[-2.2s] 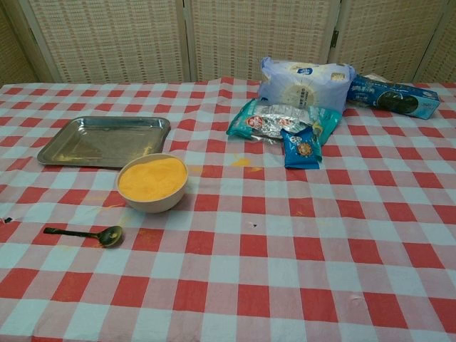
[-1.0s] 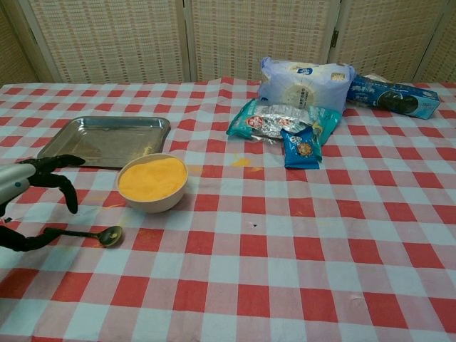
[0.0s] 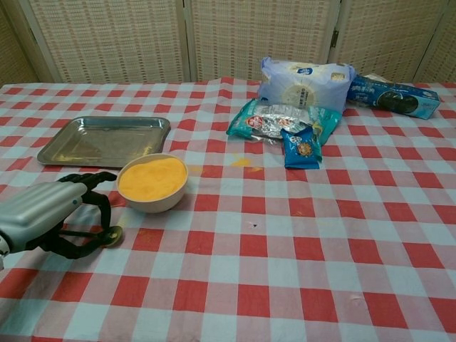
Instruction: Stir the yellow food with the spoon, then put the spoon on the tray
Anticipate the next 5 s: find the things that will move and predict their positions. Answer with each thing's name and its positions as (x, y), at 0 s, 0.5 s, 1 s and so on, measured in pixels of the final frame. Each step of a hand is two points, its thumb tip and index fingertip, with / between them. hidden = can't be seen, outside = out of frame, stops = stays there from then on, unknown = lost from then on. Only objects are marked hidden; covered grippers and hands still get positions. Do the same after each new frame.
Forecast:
dark spoon: (88, 235) (88, 231) (86, 230) (86, 230) (86, 230) (86, 230) (82, 229) (63, 218) (43, 185) (72, 155) (115, 164)
five-fingered robot hand: (105, 238)/(106, 229) (102, 241)/(102, 235) (97, 236)/(101, 228) (92, 232)/(102, 216) (91, 232)/(99, 217) (93, 233)/(96, 222) (91, 231)/(89, 225) (74, 221)/(71, 215) (55, 188)/(53, 183) (81, 160)/(79, 155) (119, 168)/(119, 163)

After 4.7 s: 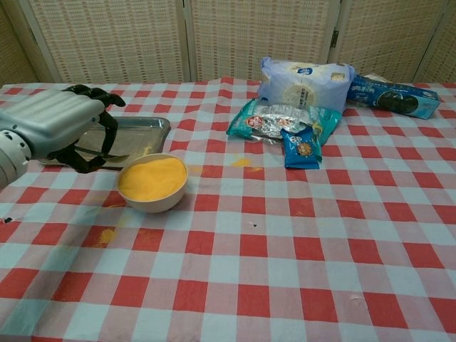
dark spoon: (98, 154) (126, 170) (135, 175) stops
five-fingered robot hand: (105, 160)/(104, 154) (129, 174)/(129, 169) (135, 179)/(157, 148) (107, 167)/(120, 152) (89, 159)/(97, 154) (104, 154)/(113, 150) (114, 158)/(121, 154) (113, 161)/(119, 158) (108, 164)/(114, 162) (104, 162)/(108, 161) (102, 163)/(104, 161)

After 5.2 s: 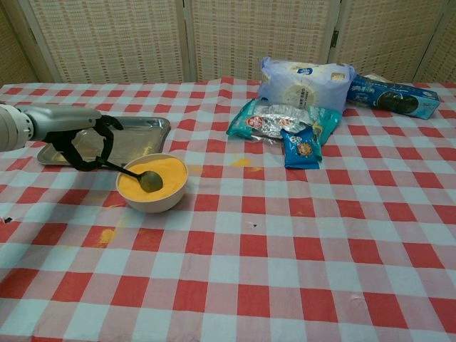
dark spoon: (135, 175) (131, 174) (132, 168) (132, 167) (128, 166) (124, 161) (124, 157) (117, 161) (114, 174) (119, 174) (125, 167)
five-fingered robot hand: (100, 163)/(103, 161) (99, 161)/(101, 159) (98, 161)/(97, 159) (97, 162)/(97, 159) (91, 162)/(92, 160) (86, 161)/(87, 158) (82, 156)/(83, 153) (77, 153)/(76, 150) (76, 162)/(76, 158) (82, 162)/(82, 158) (89, 155)/(88, 151)

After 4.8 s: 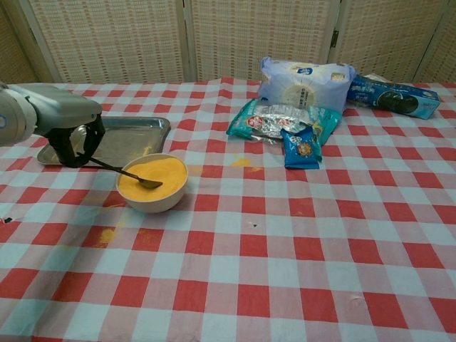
dark spoon: (124, 172) (127, 160) (123, 175) (125, 173) (125, 159) (130, 158) (127, 172) (127, 160) (128, 161) (124, 170) (117, 175)
five-fingered robot hand: (88, 159)/(88, 155) (90, 150)/(89, 147) (86, 163)/(85, 159) (89, 159)/(89, 155) (89, 147)/(89, 144) (94, 150)/(93, 146) (89, 166)/(88, 162) (89, 152)/(89, 148) (91, 152)/(91, 149) (87, 161)/(87, 157) (79, 165)/(79, 162)

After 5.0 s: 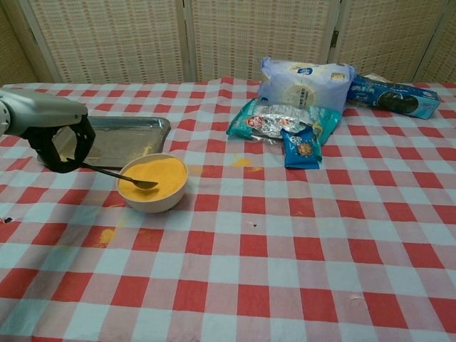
dark spoon: (117, 175) (118, 176) (120, 174) (118, 165) (116, 166) (118, 170) (114, 153) (110, 126) (118, 140) (124, 149) (124, 149)
five-fingered robot hand: (78, 165)/(78, 162) (81, 166)/(81, 162) (84, 163)/(83, 159) (81, 153)/(81, 150) (77, 157)/(77, 153) (78, 161)/(78, 157) (75, 147)/(75, 143) (74, 122)/(75, 118) (84, 124)/(91, 107) (81, 127)/(96, 97) (63, 131)/(87, 91)

